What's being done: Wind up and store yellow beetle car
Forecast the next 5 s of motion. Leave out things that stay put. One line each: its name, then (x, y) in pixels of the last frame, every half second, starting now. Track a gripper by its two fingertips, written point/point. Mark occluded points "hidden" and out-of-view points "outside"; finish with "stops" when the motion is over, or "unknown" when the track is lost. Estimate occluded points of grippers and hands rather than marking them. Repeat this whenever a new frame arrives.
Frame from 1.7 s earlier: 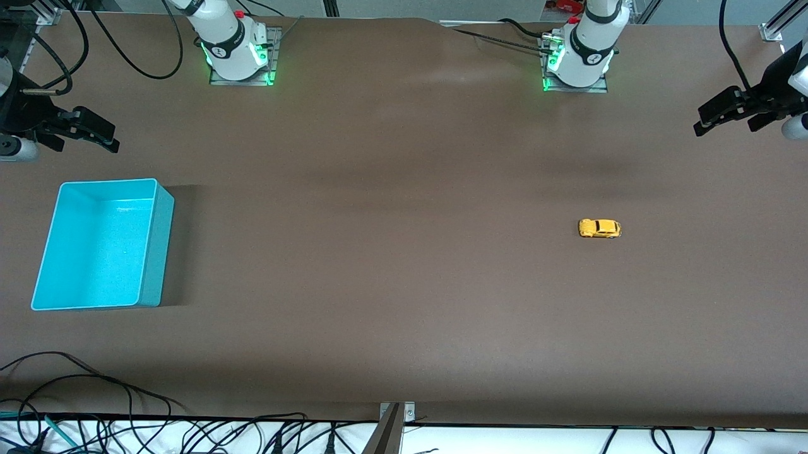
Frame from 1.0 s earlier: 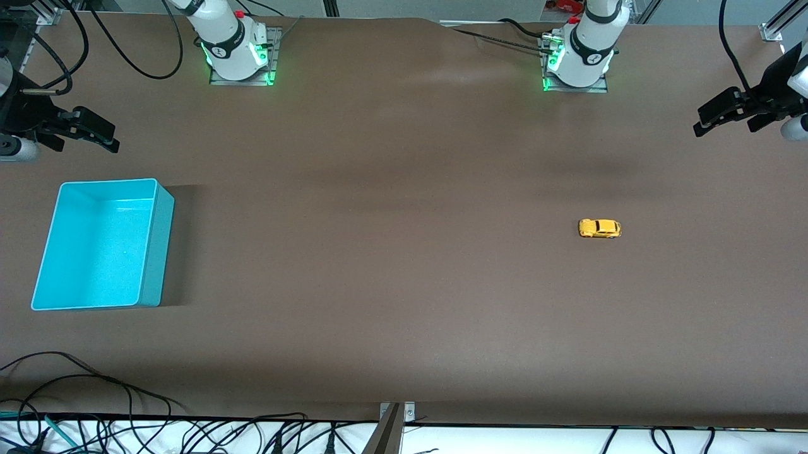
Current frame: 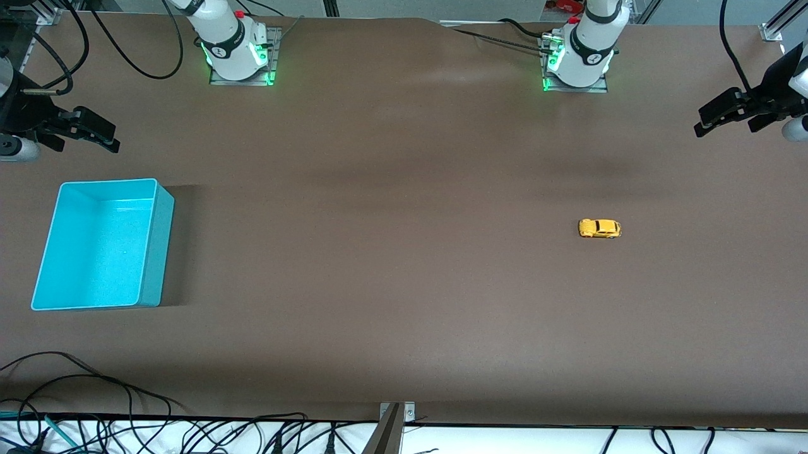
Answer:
robot's left gripper: (698, 131)/(748, 127) (698, 131)/(748, 127) (698, 131)/(748, 127) (697, 132)/(747, 128) (695, 135)/(744, 131) (696, 135)/(745, 131) (708, 130)/(757, 126) (657, 115)/(707, 107) (685, 159)/(734, 159) (653, 195)/(697, 196) (612, 221)/(650, 225)

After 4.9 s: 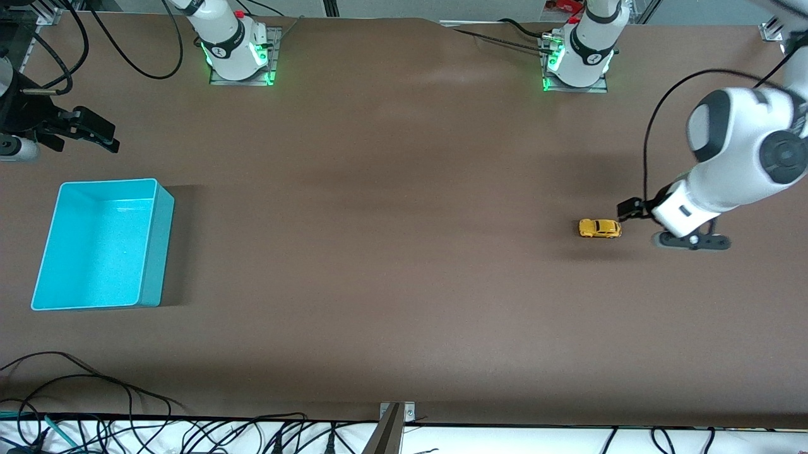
yellow toy beetle car: (600, 228) (600, 228) (600, 228) (600, 228) (600, 229) (599, 231) (601, 231) (610, 231) (627, 230) (651, 228) (658, 228)
robot's left gripper: (622, 216)/(661, 219) (597, 216)/(631, 230) (596, 202)/(613, 231) (599, 212)/(606, 244) (601, 219)/(604, 239) (601, 224)/(603, 238) (601, 224)/(603, 239) (611, 224)/(613, 239) (629, 223)/(632, 238) (657, 221)/(661, 236) (662, 221)/(666, 235)

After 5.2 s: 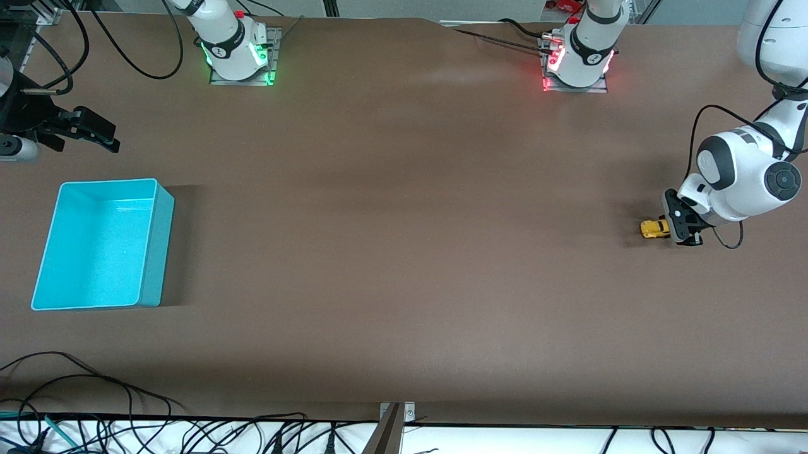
yellow toy beetle car: (660, 228) (600, 234) (430, 248) (273, 261) (191, 269) stops
robot's left gripper: (662, 219)/(667, 236) (662, 212)/(671, 242) (663, 212)/(672, 242) (662, 219)/(671, 251) (676, 227)/(687, 259) (676, 225)/(688, 259) (704, 219)/(722, 255) (726, 175)/(756, 212) (709, 128)/(755, 155) (677, 106)/(727, 118) (689, 111)/(743, 121)
robot's right gripper: (64, 147)/(115, 147) (64, 147)/(115, 147) (64, 147)/(115, 147) (64, 147)/(115, 147) (64, 147)/(115, 147) (63, 147)/(114, 147) (62, 146)/(112, 148) (63, 147)/(112, 153) (94, 181)/(136, 192) (146, 227)/(174, 251) (176, 252)/(184, 285)

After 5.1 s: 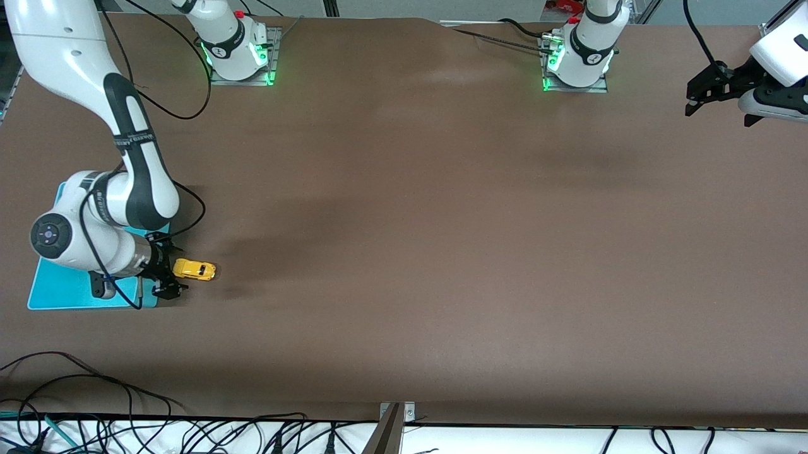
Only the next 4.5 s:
yellow toy beetle car: (194, 270) (194, 270) (194, 267) (176, 265) (113, 238) (117, 233) (124, 237) stops
robot's right gripper: (180, 253)/(185, 287) (190, 253)/(189, 286) (196, 258)/(195, 276) (178, 260)/(176, 276) (114, 230)/(111, 248) (114, 223)/(113, 239) (126, 227)/(124, 246) (79, 193)/(86, 230) (39, 164)/(66, 195) (44, 155)/(91, 163)

